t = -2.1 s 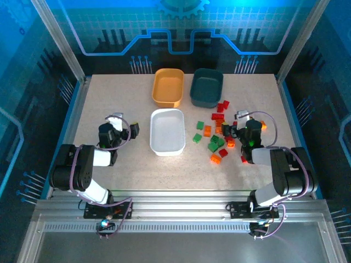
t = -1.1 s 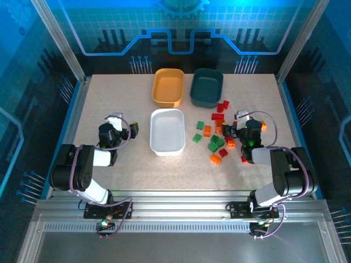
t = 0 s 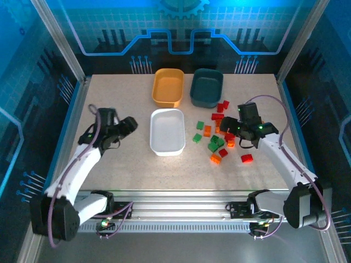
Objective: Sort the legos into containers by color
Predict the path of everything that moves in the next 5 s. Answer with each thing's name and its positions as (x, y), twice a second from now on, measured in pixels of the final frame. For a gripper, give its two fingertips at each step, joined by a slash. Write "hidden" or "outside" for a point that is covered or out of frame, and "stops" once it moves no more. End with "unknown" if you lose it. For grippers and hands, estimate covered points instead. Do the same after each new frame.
white container: (167, 132) (167, 132) (167, 129) (161, 114) (143, 86) (139, 84) (136, 84) (137, 89) (139, 94) (141, 100) (140, 100)
orange container: (168, 88) (168, 88) (168, 88) (168, 88) (168, 88) (169, 88) (168, 88) (169, 92) (170, 96) (172, 100) (171, 100)
dark green container: (207, 88) (207, 88) (207, 88) (207, 88) (207, 88) (205, 88) (202, 89) (202, 92) (202, 96) (202, 100) (201, 100)
robot's left gripper: (123, 131)/(134, 124) (146, 136)/(157, 134) (151, 134)/(151, 134) (143, 105)/(143, 105) (125, 83)/(125, 83) (124, 87)/(124, 87) (118, 87)/(118, 87) (126, 90)/(126, 90) (129, 94)/(129, 94) (128, 103)/(128, 103) (124, 100)/(132, 100)
robot's right gripper: (224, 125)/(241, 130) (217, 127)/(232, 131) (215, 123)/(229, 126) (219, 100)/(231, 104) (216, 94)/(224, 97) (216, 97)/(219, 98) (214, 97)/(216, 97) (211, 95)/(212, 95) (213, 101)/(214, 101) (215, 107)/(216, 108) (209, 107)/(216, 108)

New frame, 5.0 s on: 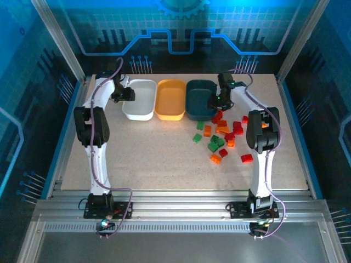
small red lego: hidden (226, 104) (226, 104) (226, 104) (228, 105) (230, 105) (228, 101) (219, 99) (207, 104) stops
robot's left gripper: (124, 100)/(132, 100) (121, 89)/(132, 87) (131, 124)/(141, 117) (134, 129)/(145, 119) (142, 128)/(153, 119) (149, 128)/(161, 119) (150, 128)/(162, 120) (150, 129)/(162, 121) (152, 133)/(164, 126) (144, 141)/(157, 133) (136, 152)/(148, 143)
robot's right gripper: (210, 107)/(216, 108) (216, 98)/(226, 100) (224, 98)/(233, 102) (224, 101)/(231, 104) (224, 105)/(233, 108) (226, 104)/(233, 106) (230, 106)/(234, 108) (206, 96)/(211, 97) (202, 97)/(211, 98) (192, 132)/(204, 133) (193, 138)/(204, 141)

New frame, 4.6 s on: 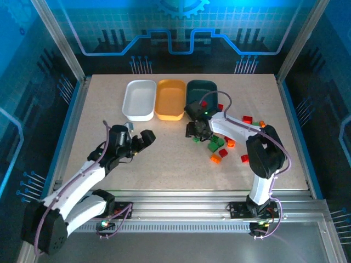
green lego: (197, 138) hidden hidden hidden hidden (178, 110) (178, 110) (178, 110) (178, 110) hidden hidden
orange lego: (216, 159) (216, 159) (216, 159) (216, 159) (216, 159) (216, 159) (216, 159) (216, 159) (216, 159) (199, 147) (182, 135)
robot's left gripper: (141, 145)/(154, 136) (136, 153)/(148, 143) (134, 156)/(147, 146) (126, 152)/(138, 140) (131, 158)/(141, 145) (136, 153)/(145, 141) (164, 157)/(176, 151) (171, 155)/(184, 151) (169, 155)/(183, 151) (163, 155)/(176, 151) (155, 154)/(169, 150)
robot's right gripper: (191, 134)/(204, 136) (192, 138)/(202, 140) (194, 139)/(199, 140) (174, 113)/(179, 113) (168, 107)/(173, 106) (171, 102)/(181, 101) (221, 128)/(233, 129) (221, 154)/(233, 157) (209, 159)/(224, 162) (206, 153)/(218, 157) (202, 152)/(211, 154)

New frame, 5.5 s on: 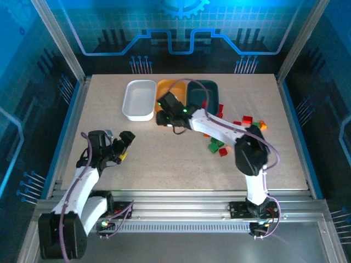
orange lego: (166, 123) hidden (146, 113) stops
red lego: hidden (247, 158) (247, 158) (247, 158) (246, 158) (246, 157) (247, 154) (246, 153) (247, 154) (231, 136) (205, 106)
robot's left gripper: (127, 151)/(135, 137) (130, 154)/(137, 140) (132, 152)/(138, 138) (158, 159)/(168, 152) (175, 162)/(187, 157) (175, 159)/(188, 155) (176, 157)/(189, 153) (175, 157)/(188, 153) (172, 155)/(185, 150) (161, 146)/(173, 139) (130, 148)/(138, 134)
robot's right gripper: (161, 119)/(169, 119) (135, 104)/(143, 103) (135, 101)/(147, 98) (218, 113)/(232, 115) (242, 150)/(253, 160) (242, 149)/(252, 158) (243, 146)/(253, 154) (240, 150)/(250, 160) (242, 149)/(249, 157) (243, 144)/(248, 148) (203, 101)/(209, 103)

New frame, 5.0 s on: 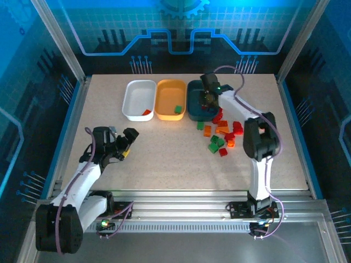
red lego: (205, 106) (197, 108) (197, 110) (197, 110) (197, 110) (197, 110) (197, 110) hidden hidden hidden hidden
green lego: (213, 147) (213, 147) (213, 147) (213, 147) (213, 147) hidden hidden (205, 140) (203, 141) (197, 138) (184, 123)
robot's left gripper: (129, 148)/(138, 134) (129, 149)/(138, 135) (116, 139)/(125, 123) (125, 140)/(134, 124) (151, 144)/(162, 133) (151, 142)/(162, 132) (151, 141)/(162, 131) (150, 142)/(161, 132) (150, 143)/(161, 133) (146, 143)/(157, 133) (135, 152)/(144, 139)
robot's right gripper: (203, 101)/(208, 102) (199, 102)/(209, 103) (197, 107)/(209, 107) (213, 130)/(225, 130) (212, 148)/(223, 147) (203, 146)/(214, 144) (199, 141)/(210, 138) (201, 140)/(213, 137) (197, 142)/(208, 141) (196, 135)/(203, 135) (172, 102)/(179, 101)

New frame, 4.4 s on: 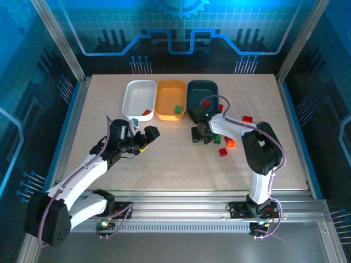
green lego: (200, 141) (187, 126) (173, 111) (166, 107) (166, 107) (166, 107) (166, 107) hidden hidden hidden (166, 107)
small orange lego: (231, 144) hidden hidden (231, 144) (231, 144) (233, 144) hidden hidden hidden hidden (134, 105)
robot's left gripper: (148, 144)/(160, 134) (134, 151)/(144, 138) (136, 151)/(145, 139) (168, 156)/(181, 150) (184, 156)/(196, 148) (186, 155)/(197, 147) (164, 144)/(172, 133) (136, 152)/(142, 137) (137, 156)/(144, 142) (143, 154)/(151, 142) (174, 159)/(186, 152)
robot's right gripper: (197, 139)/(204, 139) (174, 102)/(181, 101) (169, 101)/(180, 99) (224, 122)/(236, 123) (225, 142)/(237, 144) (229, 144)/(235, 145) (213, 125)/(219, 125) (151, 110)/(156, 109) (141, 108)/(151, 104) (164, 101)/(175, 98) (225, 136)/(239, 137)

